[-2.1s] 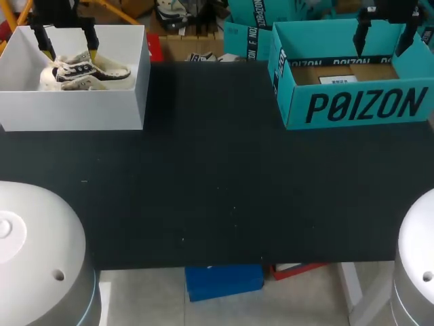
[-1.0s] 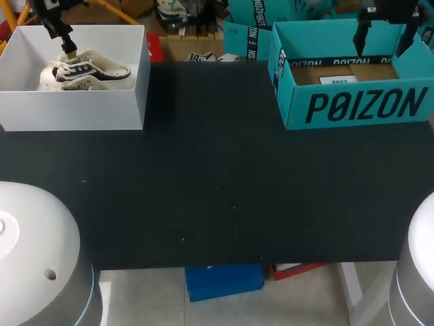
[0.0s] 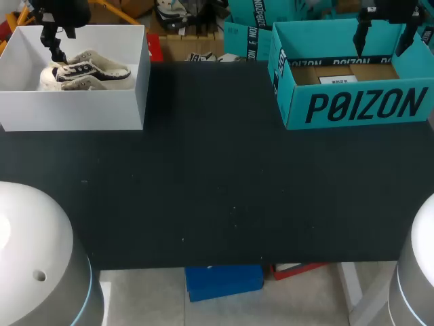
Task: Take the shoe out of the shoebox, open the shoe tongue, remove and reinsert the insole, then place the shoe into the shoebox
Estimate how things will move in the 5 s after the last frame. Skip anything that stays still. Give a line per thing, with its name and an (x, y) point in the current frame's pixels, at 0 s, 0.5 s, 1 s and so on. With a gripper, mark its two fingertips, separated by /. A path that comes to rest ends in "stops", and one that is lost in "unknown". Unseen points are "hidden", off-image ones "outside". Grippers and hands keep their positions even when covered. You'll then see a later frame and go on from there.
black and white canvas sneaker: (83, 94) (83, 94) (83, 94) (83, 94) (83, 94) (83, 94) (83, 94) (83, 85) (83, 74) (88, 51) (107, 39)
robot's left gripper: (72, 37)/(66, 61) (74, 45)/(70, 68) (80, 55)/(76, 78) (83, 68)/(81, 82) (90, 76)/(88, 85) (92, 83)/(90, 91) (93, 92)/(91, 100) (94, 93)/(93, 94) (90, 75)/(90, 75) (90, 39)/(89, 40) (108, 21)/(108, 22)

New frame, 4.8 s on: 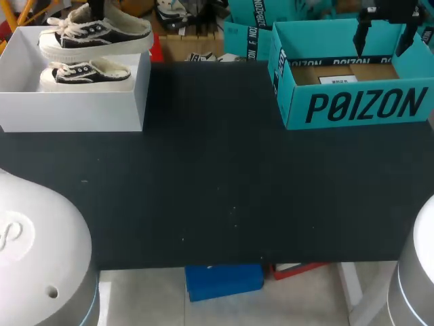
black and white canvas sneaker: (96, 36) (124, 44) (150, 83) (174, 120) (195, 142) (202, 159) (201, 165) (201, 163) stops
robot's left gripper: (98, 26)/(98, 27) (127, 29)/(127, 30) (169, 67)/(168, 67) (178, 102)/(178, 103) (201, 127)/(201, 128) (211, 143)/(211, 144) (209, 152)/(209, 153) (206, 133)/(204, 146) (196, 97)/(194, 121) (181, 86)/(184, 110) (183, 85)/(186, 108)

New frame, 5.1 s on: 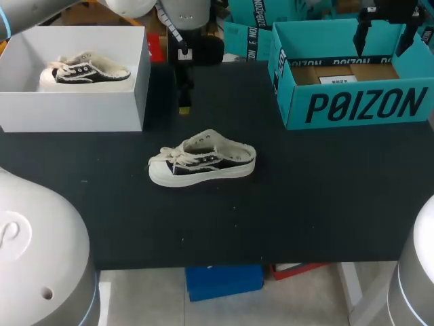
robot's right gripper: (359, 53)/(394, 52) (359, 53)/(394, 52) (334, 69)/(369, 67) (332, 99)/(359, 85) (342, 104)/(356, 85) (337, 94)/(345, 73) (319, 113)/(319, 84) (307, 123)/(301, 93) (304, 123)/(297, 94) (280, 138)/(275, 109) (262, 156)/(257, 129)

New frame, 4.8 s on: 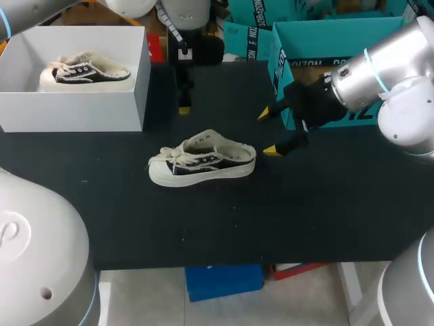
robot's right gripper: (266, 151)/(262, 122) (255, 166)/(250, 140) (247, 166)/(243, 141) (242, 173)/(237, 149) (239, 175)/(235, 153) (238, 173)/(235, 155) (239, 179)/(237, 161) (242, 181)/(239, 156) (249, 160)/(247, 133) (250, 160)/(248, 133) (256, 167)/(256, 141)

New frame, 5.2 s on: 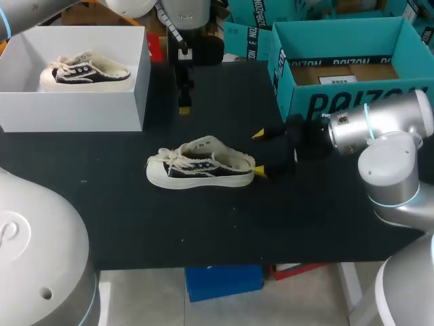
robot's left gripper: (183, 85)/(186, 108) (183, 85)/(186, 108) (183, 85)/(186, 108) (183, 85)/(186, 108) (183, 85)/(186, 108) (183, 85)/(186, 108) (183, 85)/(186, 108) (183, 85)/(186, 108) (182, 86)/(186, 109) (185, 105)/(205, 122) (192, 108)/(220, 121)
robot's right gripper: (253, 169)/(253, 142) (250, 178)/(251, 152) (245, 182)/(247, 157) (242, 183)/(243, 159) (239, 180)/(241, 156) (238, 180)/(240, 155) (235, 180)/(236, 156) (237, 182)/(238, 161) stops

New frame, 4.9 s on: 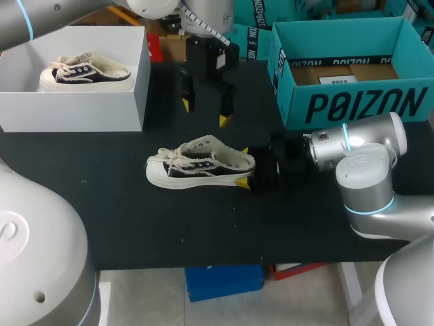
robot's left gripper: (195, 107)/(223, 120) (192, 106)/(224, 115) (193, 123)/(229, 125) (198, 140)/(233, 143) (204, 140)/(237, 149) (205, 145)/(236, 157) (201, 148)/(229, 160) (208, 155)/(216, 158) (213, 151)/(214, 151) (214, 141)/(214, 141) (203, 136)/(204, 137)

